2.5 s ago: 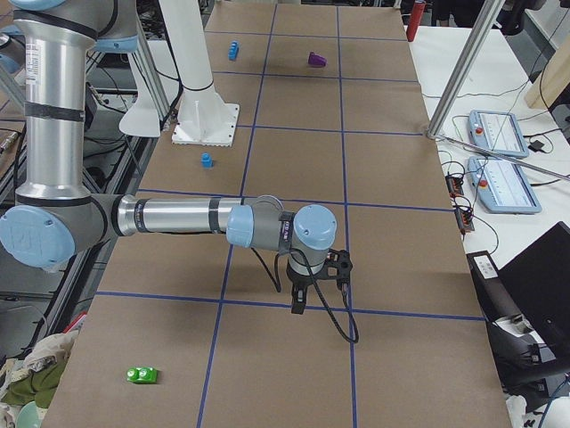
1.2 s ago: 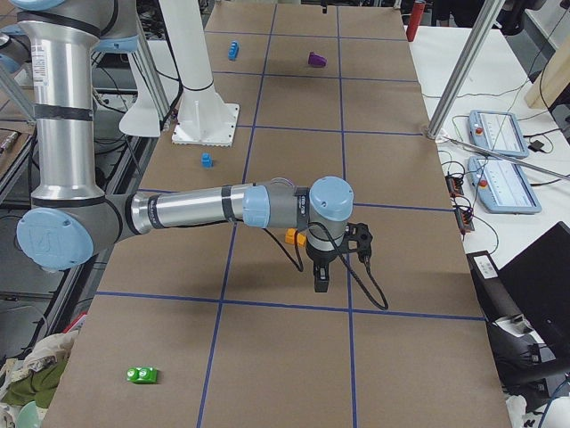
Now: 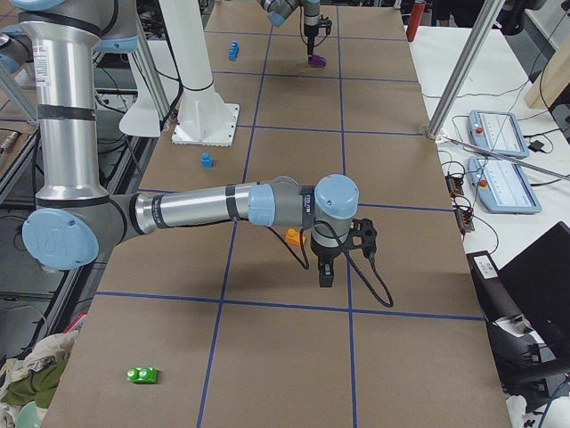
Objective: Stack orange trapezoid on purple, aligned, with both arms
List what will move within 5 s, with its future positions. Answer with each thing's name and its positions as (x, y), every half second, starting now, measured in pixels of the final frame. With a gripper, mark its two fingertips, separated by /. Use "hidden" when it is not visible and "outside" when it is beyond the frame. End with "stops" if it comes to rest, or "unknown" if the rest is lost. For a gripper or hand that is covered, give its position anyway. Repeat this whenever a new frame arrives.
purple trapezoid block: (317, 60) (318, 59) (319, 59) (319, 71) (319, 89) (319, 106) (322, 114) (326, 119) (328, 122) stops
robot's left gripper: (310, 54)/(308, 63) (309, 59)/(308, 68) (309, 62)/(309, 65) (313, 60)/(313, 64) (311, 77)/(311, 81) (308, 108)/(308, 112) (312, 121)/(312, 125) (314, 124)/(314, 128) (321, 120)/(319, 125) (322, 121)/(318, 125) (321, 125)/(317, 129)
robot's right gripper: (321, 250)/(323, 281) (324, 248)/(325, 279) (326, 245)/(327, 276) (332, 236)/(334, 266) (334, 220)/(336, 247) (333, 206)/(333, 231) (332, 200)/(330, 224) stops

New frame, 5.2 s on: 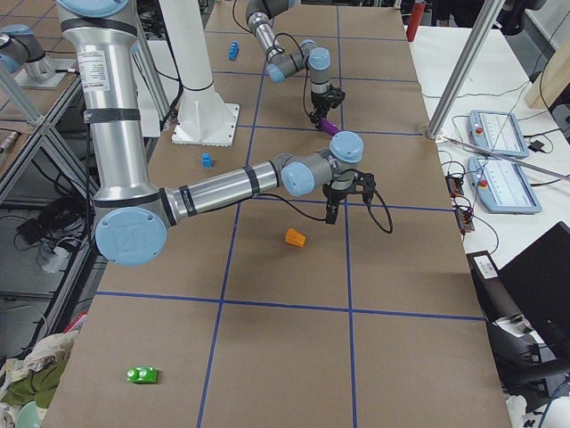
orange trapezoid block: (295, 237) (295, 237) (295, 237) (295, 237) (295, 238) (296, 238) (296, 237) (299, 233) (306, 219) (329, 166) (335, 139)
robot's left gripper: (322, 125)/(317, 130) (331, 112)/(322, 122) (343, 97)/(335, 106) (343, 95)/(336, 104) (343, 93)/(336, 102) (342, 91)/(335, 100) (342, 91)/(334, 100) (342, 91)/(334, 99) (341, 83)/(334, 92) (344, 56)/(337, 65) (346, 25)/(337, 34)
robot's right gripper: (331, 198)/(329, 222) (329, 200)/(327, 223) (320, 207)/(315, 228) (305, 221)/(297, 241) (298, 223)/(290, 242) (296, 226)/(289, 245) (294, 231)/(289, 244) (293, 231)/(289, 242) (302, 218)/(300, 225) (329, 162)/(326, 169) (334, 123)/(331, 129)

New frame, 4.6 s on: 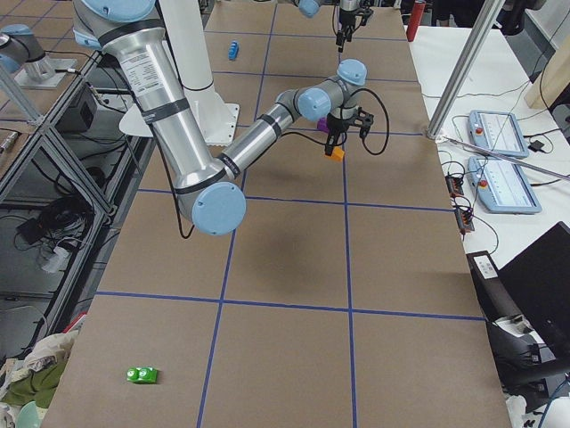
orange trapezoid block: (335, 152) (335, 134) (334, 115) (333, 105) (331, 109) (330, 112) (328, 115) stops
robot's left gripper: (346, 46)/(338, 56) (345, 21)/(336, 30) (343, 16)/(333, 25) stops
robot's right gripper: (331, 150)/(328, 156) (335, 116)/(331, 121) (333, 103)/(329, 107) (331, 104)/(327, 108) (329, 109)/(324, 112) (328, 112)/(323, 115) (327, 113)/(322, 116) (326, 114)/(322, 117) stops

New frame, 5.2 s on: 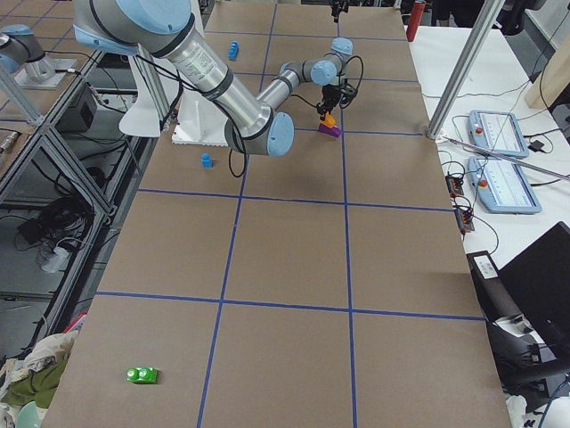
robot's left gripper: (342, 17)/(333, 26) (343, 17)/(333, 26) (343, 17)/(334, 26) (343, 17)/(334, 26) (344, 8)/(335, 17) outside outside outside stops
robot's right gripper: (326, 118)/(322, 121) (327, 119)/(323, 123) (328, 119)/(322, 124) (335, 106)/(324, 117) (335, 107)/(326, 123) (334, 168)/(332, 190) (330, 233)/(328, 260) (324, 276)/(324, 308) (316, 283)/(315, 316) stops

